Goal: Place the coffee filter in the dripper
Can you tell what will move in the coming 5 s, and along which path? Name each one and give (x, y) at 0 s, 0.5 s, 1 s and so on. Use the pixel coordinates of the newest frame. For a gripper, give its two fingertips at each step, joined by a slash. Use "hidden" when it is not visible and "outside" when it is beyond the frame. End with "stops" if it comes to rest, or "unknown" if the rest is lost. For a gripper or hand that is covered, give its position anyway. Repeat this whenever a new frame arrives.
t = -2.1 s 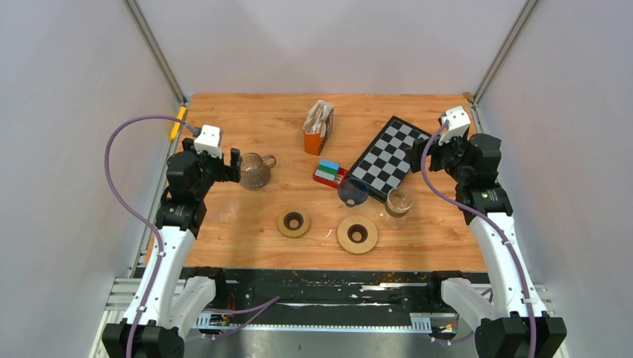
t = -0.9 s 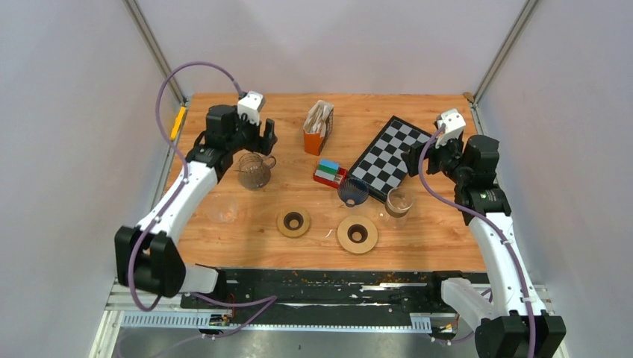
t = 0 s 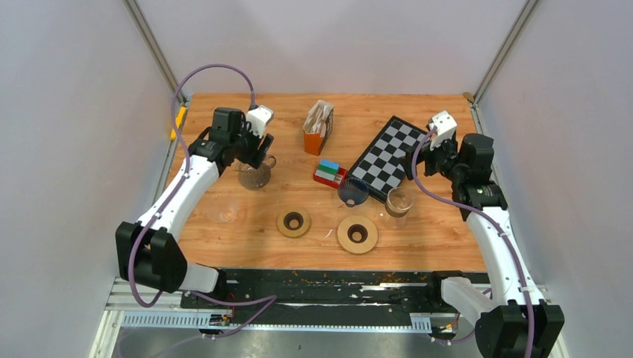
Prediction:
glass coffee server: (255, 171) (255, 172) (261, 176) (275, 185) (284, 189) stops
large wooden ring: (357, 234) (357, 234) (357, 234) (357, 234) (357, 234) (357, 234) (357, 234) (357, 234) (357, 234) (337, 215) (315, 194)
robot's left gripper: (248, 146)/(265, 157) (249, 166)/(261, 177) (260, 173)/(263, 175) (282, 190)/(282, 190) (281, 186)/(290, 199) (310, 192)/(318, 215) (334, 209)/(348, 228) (339, 218)/(355, 235) (344, 224)/(354, 233) (336, 213)/(344, 223) (283, 167)/(293, 174)

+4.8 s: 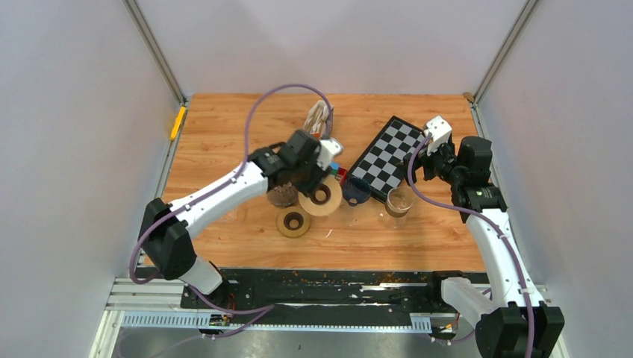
large wooden ring: (319, 196) (305, 189) (291, 183) (280, 177) stops
blue ribbed dripper: (355, 191) (355, 191) (355, 191) (355, 191) (355, 191) (355, 191) (355, 191) (355, 191) (354, 191) (333, 180) (287, 154)
robot's left gripper: (308, 180)/(317, 190) (267, 165)/(277, 172) (264, 170)/(274, 176) (265, 166)/(276, 173) (256, 152)/(276, 164) (232, 168)/(251, 180) (306, 158)/(319, 172) (331, 177)/(343, 186) (341, 188)/(348, 192) (341, 186)/(341, 186) (272, 150)/(272, 150)
robot's right gripper: (397, 164)/(423, 146) (396, 165)/(422, 147) (396, 165)/(421, 147) (395, 166)/(421, 147) (395, 166)/(420, 148) (394, 167)/(419, 148) (395, 166)/(419, 148) (395, 166)/(421, 147) (395, 166)/(420, 147) (395, 166)/(420, 147) (361, 157)/(381, 134)

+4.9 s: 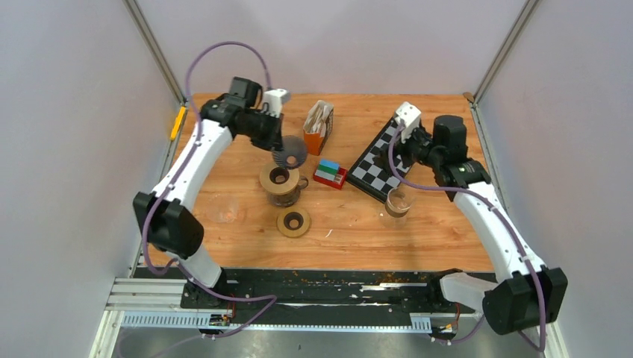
blue ribbed dripper: (289, 152) (280, 160) (277, 165) stops
robot's left gripper: (284, 151)/(284, 151) (267, 162)/(267, 162) (271, 163)/(271, 163) (273, 169)/(273, 169) (273, 169)/(273, 169) (273, 170)/(273, 170) (273, 171)/(273, 171) (273, 171)/(273, 171) (273, 171)/(273, 171) (268, 163)/(275, 164) (268, 119)/(283, 122)
robot's right gripper: (372, 159)/(394, 136) (316, 161)/(332, 143) (294, 158)/(307, 146) (285, 168)/(293, 160) (287, 167)/(290, 165) (287, 164)/(289, 163) (286, 165)/(288, 164) (286, 165)/(287, 164) (286, 164)/(287, 163) (285, 168)/(293, 161) (313, 136)/(325, 126)

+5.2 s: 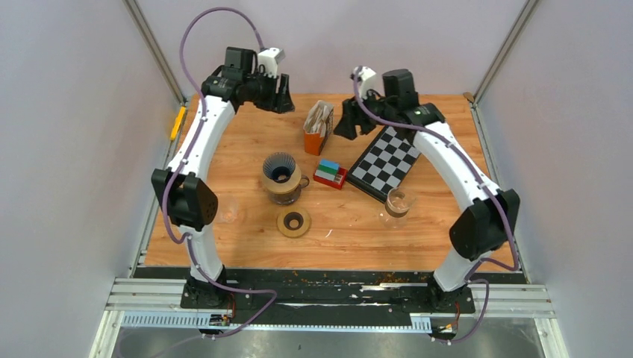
white paper coffee filter: (316, 117) (316, 117) (316, 117) (316, 117) (316, 117) (319, 102) (315, 97) (307, 94) (297, 91) (288, 88) (302, 103)
brown paper coffee filter: (319, 120) (319, 120) (319, 120) (319, 120) (319, 120) (320, 114) (317, 112) (313, 114) (310, 117) (306, 121) (300, 126)
robot's left gripper: (281, 105)/(296, 109) (318, 101)/(328, 105) (321, 103)/(327, 105) (324, 105)/(328, 106) (328, 107)/(328, 107) (325, 90)/(325, 90) (318, 81)/(318, 81) (310, 77)/(310, 77) (301, 69)/(301, 69) (289, 62)/(289, 62) (297, 80)/(297, 80)
robot's right gripper: (335, 131)/(348, 122) (364, 160)/(375, 150) stops

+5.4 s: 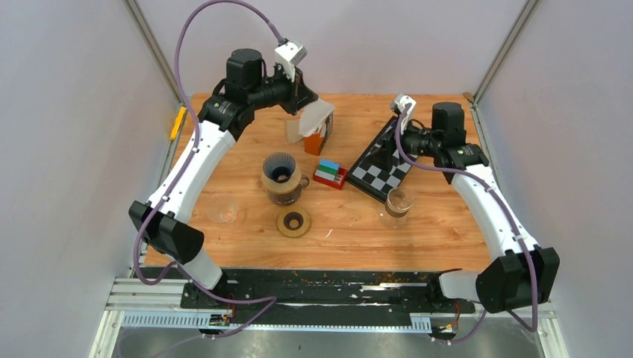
white paper coffee filter: (315, 117) (328, 154) (330, 178) (333, 182) (336, 185) stops
robot's left gripper: (318, 97)/(318, 97) (330, 138)/(330, 138) (334, 158)/(334, 158) (335, 162)/(335, 162) (311, 147)/(316, 166) (303, 172)/(307, 192) (309, 173)/(313, 194) (315, 175)/(318, 195) stops
robot's right gripper: (364, 158)/(376, 141) (361, 162)/(368, 134) (342, 180)/(342, 162) (338, 175)/(338, 173) (343, 184)/(343, 182) (347, 182)/(347, 181) (347, 179)/(347, 178) (347, 178)/(347, 177) stops

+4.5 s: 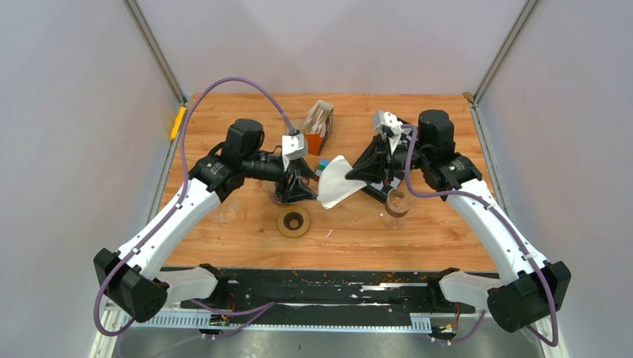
white paper coffee filter: (338, 182) (338, 182) (339, 181) (338, 183) (337, 184) (336, 183) (331, 164) (325, 146) (322, 138) (322, 133) (322, 133)
robot's left gripper: (316, 178)/(318, 198) (321, 176)/(322, 195) (331, 183)/(331, 200) (331, 175)/(334, 190) (335, 178)/(336, 186) (336, 184)/(336, 186) (336, 183)/(336, 183) (325, 147)/(325, 147) (323, 139)/(323, 139) stops
robot's right gripper: (345, 175)/(345, 174) (345, 174)/(344, 173) (344, 171)/(344, 169) (344, 176)/(344, 175) (344, 177)/(344, 176) (343, 177)/(343, 176) (342, 174)/(344, 160) (336, 139)/(355, 118) (323, 151)/(342, 129) (316, 157)/(334, 135) (320, 152)/(337, 133)

